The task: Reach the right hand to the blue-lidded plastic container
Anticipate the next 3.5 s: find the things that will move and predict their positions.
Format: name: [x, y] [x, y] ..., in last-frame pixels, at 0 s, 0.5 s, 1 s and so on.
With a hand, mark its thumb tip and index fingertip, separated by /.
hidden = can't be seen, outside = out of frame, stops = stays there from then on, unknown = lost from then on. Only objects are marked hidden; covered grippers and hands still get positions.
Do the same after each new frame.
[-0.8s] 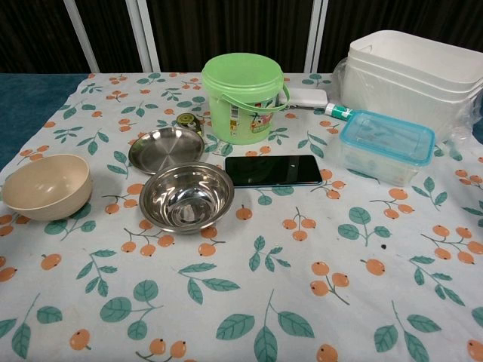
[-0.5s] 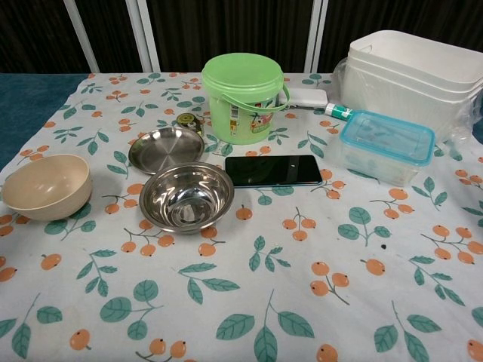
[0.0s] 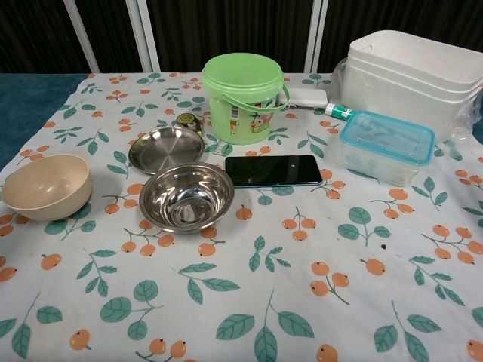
blue-lidded plastic container: [386, 147] [386, 147] [386, 147] [386, 147] [386, 147] [386, 147] [383, 144] [378, 137]
black five-fingered robot hand: outside outside [469, 189]/[472, 125] [446, 185]/[451, 126] [421, 182]/[429, 126] [405, 179]/[416, 125] [395, 170]/[411, 121] [389, 158]/[405, 118]

